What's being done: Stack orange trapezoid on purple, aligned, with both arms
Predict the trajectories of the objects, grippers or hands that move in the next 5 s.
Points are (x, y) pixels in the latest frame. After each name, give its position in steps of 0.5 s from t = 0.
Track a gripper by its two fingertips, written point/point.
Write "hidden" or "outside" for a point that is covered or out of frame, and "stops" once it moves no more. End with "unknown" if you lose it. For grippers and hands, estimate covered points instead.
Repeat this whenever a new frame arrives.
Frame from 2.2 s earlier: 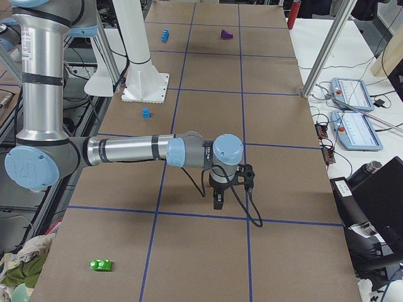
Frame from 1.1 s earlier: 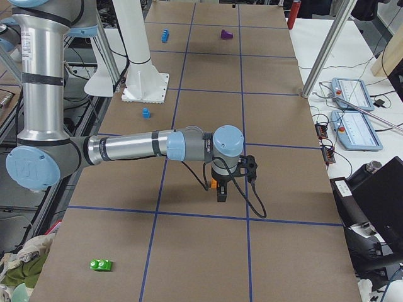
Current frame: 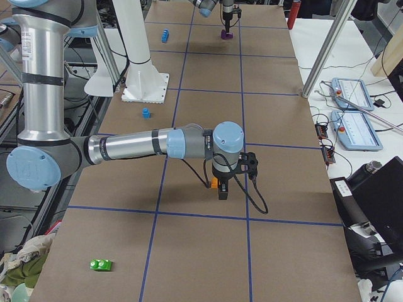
purple trapezoid block: (226, 35) (230, 34) (233, 34) (236, 34) (233, 54) (229, 76) (229, 84) (228, 88) stops
robot's left gripper: (226, 31)/(226, 37) (224, 34)/(224, 37) (226, 33)/(226, 35) (235, 33)/(234, 36) (229, 53)/(227, 56) (227, 74)/(224, 77) (227, 84)/(225, 87) (227, 88)/(224, 91) (228, 87)/(221, 93) (241, 77)/(234, 85) (248, 62)/(242, 70)
robot's right gripper: (221, 174)/(222, 195) (221, 173)/(222, 194) (226, 169)/(228, 190) (227, 170)/(229, 191) (227, 170)/(228, 191) (228, 169)/(230, 190) (229, 168)/(230, 190) (229, 167)/(230, 189) (229, 167)/(230, 189) (230, 160)/(230, 181) (229, 157)/(228, 175)

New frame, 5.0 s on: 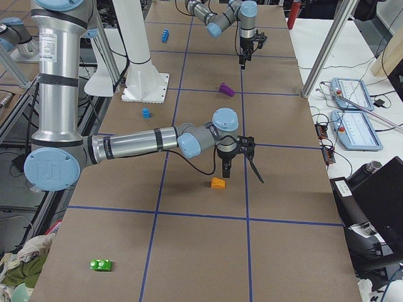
orange trapezoid block: (218, 184) (218, 184) (218, 184) (218, 184) (227, 163) (237, 141) (237, 119) (233, 96) (229, 78) stops
robot's left gripper: (248, 62)/(242, 70) (248, 60)/(243, 68) (248, 60)/(243, 68) (248, 60)/(242, 68) (247, 59)/(242, 67) (249, 49)/(243, 57) (251, 29)/(245, 37) (249, 16)/(243, 23) (246, 13)/(241, 20) stops
robot's right gripper: (228, 158)/(227, 176) (221, 170)/(220, 187) (217, 173)/(217, 189) (217, 175)/(217, 191) (218, 176)/(218, 182) (234, 145)/(233, 151) (240, 102)/(239, 107) (233, 79)/(230, 83) (229, 76)/(225, 79) (228, 78)/(224, 80) (226, 79)/(223, 82)

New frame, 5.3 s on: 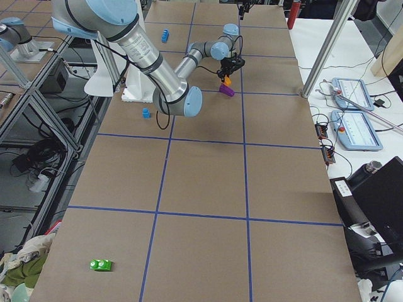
robot's left gripper: (246, 14)/(240, 21) (246, 14)/(240, 21) (246, 14)/(240, 21) (246, 14)/(240, 21) (245, 14)/(240, 21) (245, 14)/(240, 21) (245, 14)/(240, 21) (245, 14)/(240, 21) (245, 14)/(240, 21) (246, 13)/(240, 20) (245, 6)/(240, 12)
robot's right gripper: (226, 80)/(222, 82) (225, 81)/(222, 84) (225, 82)/(221, 84) (224, 82)/(221, 85) (224, 83)/(221, 86) (224, 83)/(221, 86) (224, 84)/(221, 86) (225, 84)/(222, 86) (229, 76)/(220, 83) (236, 64)/(227, 72) (245, 82)/(239, 94)

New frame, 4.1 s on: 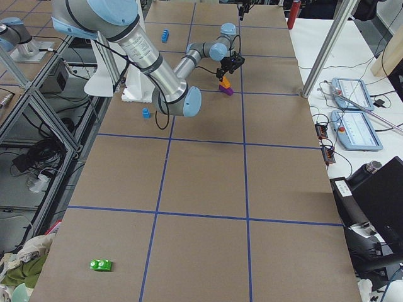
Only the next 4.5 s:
robot's left gripper: (245, 14)/(240, 21) (245, 12)/(240, 19) (244, 5)/(239, 11) outside/(235, 2) outside/(229, 3) outside/(228, 3) outside stops
robot's right gripper: (230, 75)/(221, 82) (236, 63)/(227, 72) (246, 87)/(241, 99) (238, 140)/(238, 157) (230, 171)/(230, 192) (224, 183)/(223, 204) (224, 185)/(222, 207) stops

